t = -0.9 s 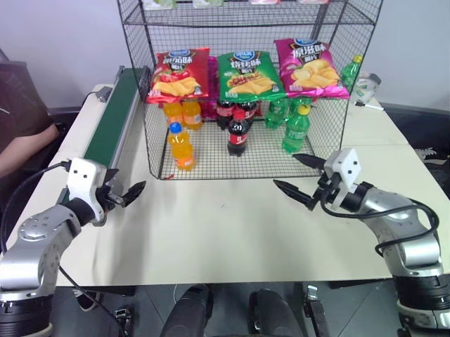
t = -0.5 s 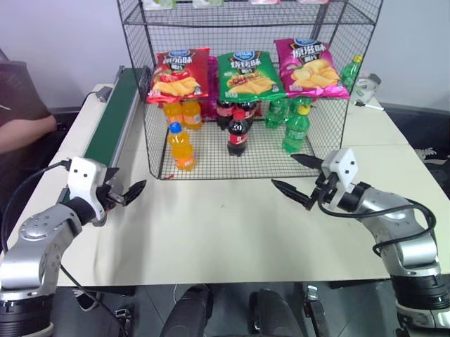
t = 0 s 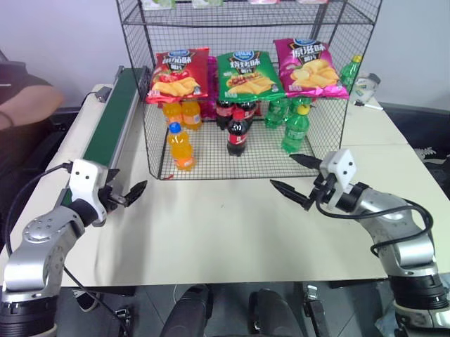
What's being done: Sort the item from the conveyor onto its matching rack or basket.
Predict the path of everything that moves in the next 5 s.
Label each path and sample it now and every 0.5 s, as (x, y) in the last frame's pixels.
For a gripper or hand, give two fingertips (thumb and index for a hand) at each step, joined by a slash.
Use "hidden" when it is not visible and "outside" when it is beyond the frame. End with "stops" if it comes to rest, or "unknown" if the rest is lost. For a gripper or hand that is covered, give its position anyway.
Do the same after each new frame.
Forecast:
orange soda bottle with blue cap: (181, 147) (181, 147) (168, 150) (85, 73) (113, 71) (107, 83) (100, 95) (92, 109) (83, 123) (74, 140) (63, 158)
left gripper: (120, 169)/(148, 180) (116, 171)/(144, 181) (114, 173)/(142, 183) (113, 172)/(141, 181) (95, 173)/(127, 178) (75, 169)/(111, 171) (55, 165)/(96, 164) (49, 161)/(90, 159) (46, 161)/(87, 158) (44, 160)/(84, 156) (41, 158)/(80, 154)
right gripper: (269, 180)/(288, 155) (264, 178)/(283, 154) (263, 177)/(282, 153) (263, 174)/(283, 151) (257, 170)/(278, 147) (250, 172)/(271, 151) (242, 174)/(264, 154) (242, 167)/(265, 148) stops
human hand: outside (139, 137)/(152, 138) (153, 140)/(165, 133) (66, 51)/(82, 48) (99, 52)/(112, 49) outside outside outside outside outside outside

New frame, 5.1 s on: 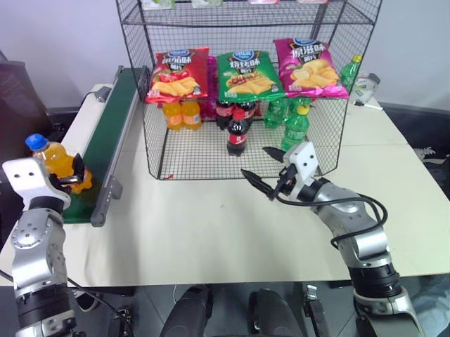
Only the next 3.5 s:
orange soda bottle with blue cap: (60, 164) (62, 159) (156, 143) (186, 144) (184, 147) (179, 149) stops
left gripper: (39, 158)/(78, 153) (39, 152)/(73, 146) (138, 136)/(171, 137) (172, 134)/(196, 136) (167, 133)/(195, 135) (160, 131)/(191, 133) (143, 132)/(174, 139) (115, 161)/(141, 173)
right gripper: (240, 168)/(262, 147) (240, 169)/(262, 148) (249, 164)/(271, 142) (257, 163)/(281, 142) (258, 163)/(282, 143) (259, 164)/(283, 143) (258, 164)/(282, 143) (270, 170)/(290, 148)

